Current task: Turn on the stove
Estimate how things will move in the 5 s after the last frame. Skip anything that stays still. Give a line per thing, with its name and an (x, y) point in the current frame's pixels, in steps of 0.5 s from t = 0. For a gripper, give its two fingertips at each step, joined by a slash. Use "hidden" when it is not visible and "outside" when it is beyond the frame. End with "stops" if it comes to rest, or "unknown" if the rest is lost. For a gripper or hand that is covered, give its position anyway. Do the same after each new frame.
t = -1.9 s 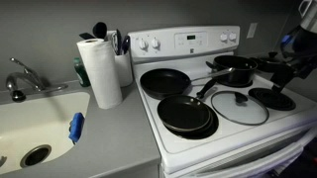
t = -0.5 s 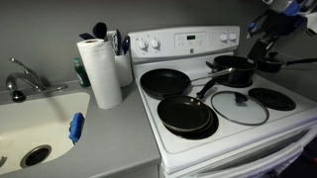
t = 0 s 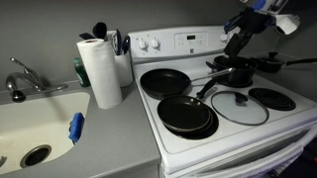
gripper: (232, 56)/(223, 62) (213, 52)/(206, 57) (198, 49)/(192, 53) (192, 48)/(186, 52) (189, 47)/(183, 51) (176, 44)/(169, 47) (159, 42)/(152, 46) (147, 39)/(139, 43) (141, 37)/(132, 41) stops

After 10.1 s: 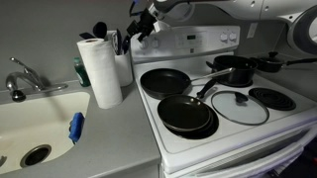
gripper: (138, 40)/(128, 40) (138, 37)/(127, 37) (138, 37)/(127, 37) (138, 39)/(128, 40) (138, 40)/(127, 40) (137, 41)/(127, 42) (136, 44)/(127, 46) (136, 38)/(126, 40) (137, 33)/(128, 34) (138, 38)/(129, 39) (138, 38)/(129, 40)

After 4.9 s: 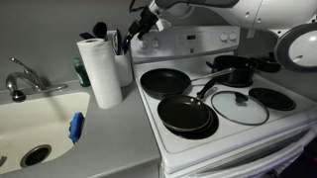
gripper: (138, 38)/(129, 40) (138, 38)/(129, 40) (138, 41)/(129, 42) (138, 41)/(129, 42) (138, 40)/(129, 42) (138, 40)/(129, 42) (138, 40)/(129, 42) (136, 40)/(129, 41) (134, 39)/(132, 40) (136, 38)/(136, 38) (138, 36)/(137, 36)

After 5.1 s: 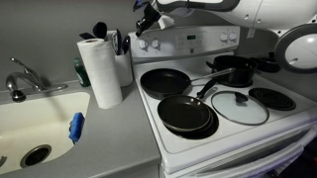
gripper: (138, 35)/(137, 35) (138, 37)/(138, 37) (138, 38)/(138, 38) (138, 38)/(138, 38) (138, 39)/(138, 39) (138, 39)/(138, 39) (137, 44)/(137, 44) (138, 43)/(138, 43) (136, 40)/(136, 40) (139, 33)/(139, 33) (153, 34)/(153, 34)

